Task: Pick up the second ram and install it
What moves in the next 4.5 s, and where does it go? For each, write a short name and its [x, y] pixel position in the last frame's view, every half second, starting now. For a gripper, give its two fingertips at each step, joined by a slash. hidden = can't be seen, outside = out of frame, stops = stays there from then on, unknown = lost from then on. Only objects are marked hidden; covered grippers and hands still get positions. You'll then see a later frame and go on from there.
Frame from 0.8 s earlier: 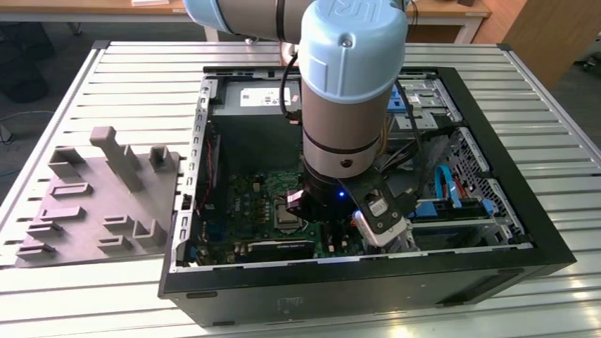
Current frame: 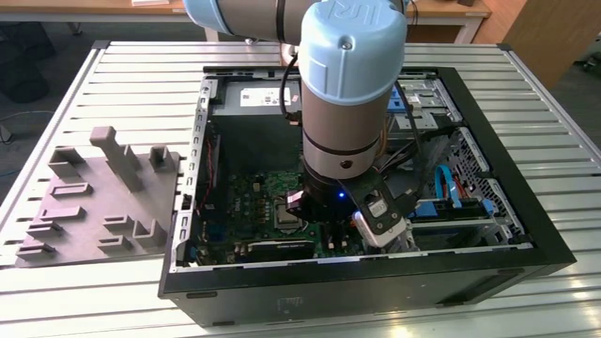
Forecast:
gripper: [338, 242]/[337, 242] [338, 242]/[337, 242] [338, 242]/[337, 243] [338, 240]/[338, 240] [339, 236]/[339, 236] [339, 235]/[339, 235] [338, 228]/[338, 228] [336, 218]/[336, 218] [335, 210]/[335, 210] [336, 209]/[335, 209]

